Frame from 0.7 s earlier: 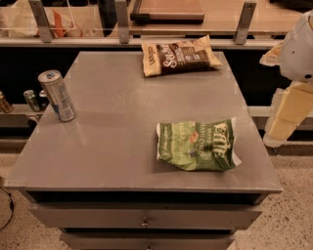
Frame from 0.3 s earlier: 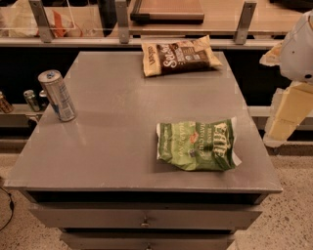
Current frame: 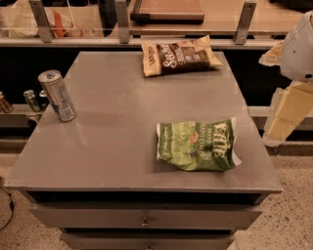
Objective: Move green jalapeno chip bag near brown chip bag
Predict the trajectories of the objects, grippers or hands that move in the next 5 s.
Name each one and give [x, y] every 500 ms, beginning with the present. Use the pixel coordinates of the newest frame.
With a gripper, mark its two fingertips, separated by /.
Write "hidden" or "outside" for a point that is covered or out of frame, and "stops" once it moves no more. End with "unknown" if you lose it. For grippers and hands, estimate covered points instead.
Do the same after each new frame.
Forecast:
green jalapeno chip bag: [198, 145] [198, 145] [198, 145] [198, 145] [198, 145] [196, 147] [197, 140] [205, 128] [211, 121] [213, 112] [209, 99]
robot gripper: [260, 61]/[269, 144] [242, 78]/[247, 151] [225, 91]/[229, 158] [212, 103]/[215, 163] [204, 114]/[205, 163] [202, 123]/[201, 155] [203, 123]/[200, 143] [211, 112]/[208, 129] [218, 104]/[214, 121] [221, 96]/[216, 112] [217, 84]/[212, 99]

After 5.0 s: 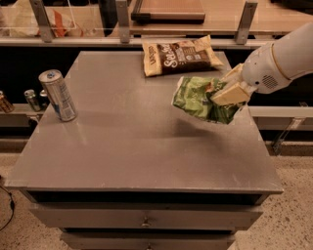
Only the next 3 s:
green jalapeno chip bag: [209, 99] [211, 82] [212, 65] [212, 64] [213, 63] [212, 67] [216, 71]
robot gripper: [217, 84]/[212, 99] [217, 70]/[212, 82] [217, 55]/[213, 65] [218, 55]/[213, 65] [219, 55]/[214, 65] [215, 56]/[210, 70] [211, 53]/[203, 81]

